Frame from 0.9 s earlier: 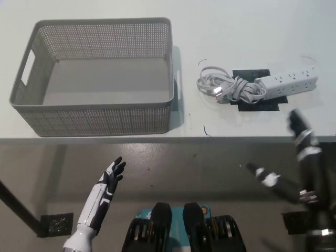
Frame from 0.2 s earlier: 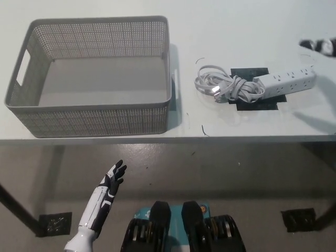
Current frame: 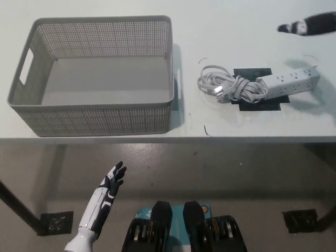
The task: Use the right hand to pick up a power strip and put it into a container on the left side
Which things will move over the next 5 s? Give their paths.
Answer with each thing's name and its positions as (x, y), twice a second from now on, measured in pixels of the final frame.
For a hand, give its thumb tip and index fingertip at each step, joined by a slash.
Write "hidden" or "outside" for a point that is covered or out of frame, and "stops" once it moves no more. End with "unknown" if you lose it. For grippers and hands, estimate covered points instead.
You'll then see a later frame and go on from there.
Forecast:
white power strip with coiled cord: (259, 86) (259, 86) (259, 86) (259, 86) (259, 86) (257, 86) (252, 82) (246, 74) (238, 52) (227, 20) (202, 1)
left white and black robot hand: (117, 183)/(121, 162) (120, 190)/(123, 170) (120, 192)/(124, 167) (120, 193)/(124, 167) (120, 194)/(123, 167) (120, 193)/(123, 167) (120, 190)/(124, 164) stops
right black robot hand: (279, 29)/(323, 0) (247, 49)/(239, 0) (239, 59)/(228, 17) (245, 87)/(235, 50) (250, 112)/(243, 75) (245, 109)/(239, 78) (233, 89)/(239, 67) (228, 54)/(239, 50) (235, 22)/(237, 40) outside outside

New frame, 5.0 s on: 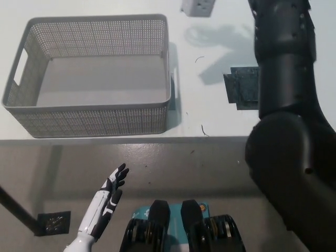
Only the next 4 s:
white power strip with coiled cord: (202, 1) (128, 2) (97, 53) (109, 91) (111, 79) (136, 77) stops
left white and black robot hand: (120, 190)/(124, 164) (123, 192)/(128, 166) (127, 192)/(132, 166) (130, 189)/(136, 163) (136, 188)/(142, 161) (137, 190)/(142, 164) (137, 192)/(142, 167) stops
right black robot hand: outside outside (83, 6)/(96, 4) (97, 31)/(110, 0) (110, 16)/(124, 0) outside outside (206, 186)/(226, 124) (212, 221)/(238, 156)

